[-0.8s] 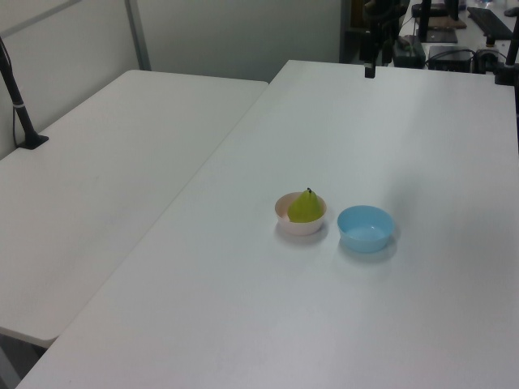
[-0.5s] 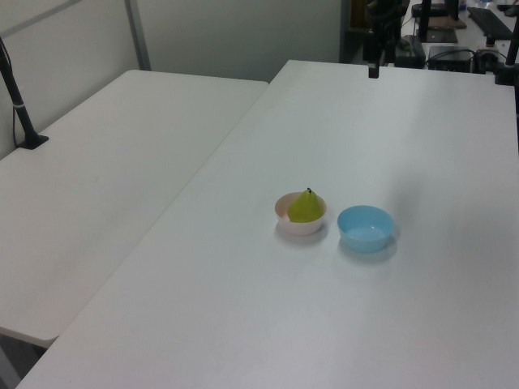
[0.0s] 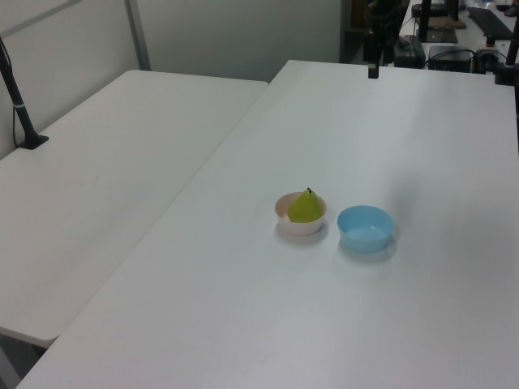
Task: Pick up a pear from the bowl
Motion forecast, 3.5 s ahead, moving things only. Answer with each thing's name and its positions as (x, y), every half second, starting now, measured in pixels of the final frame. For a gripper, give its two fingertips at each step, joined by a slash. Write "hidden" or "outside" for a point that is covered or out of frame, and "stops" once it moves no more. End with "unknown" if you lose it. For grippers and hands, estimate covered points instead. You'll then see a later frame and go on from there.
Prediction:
green pear: (305, 208) (305, 208) (305, 208) (305, 208) (299, 186) (306, 138) (321, 133) (326, 153)
gripper: (388, 65)/(374, 79) (346, 103)/(336, 121) (313, 175)/(303, 198) (312, 198)/(306, 218) (307, 195)/(301, 211) (311, 130)/(302, 143) (335, 119)/(327, 130) (334, 149)/(326, 165)

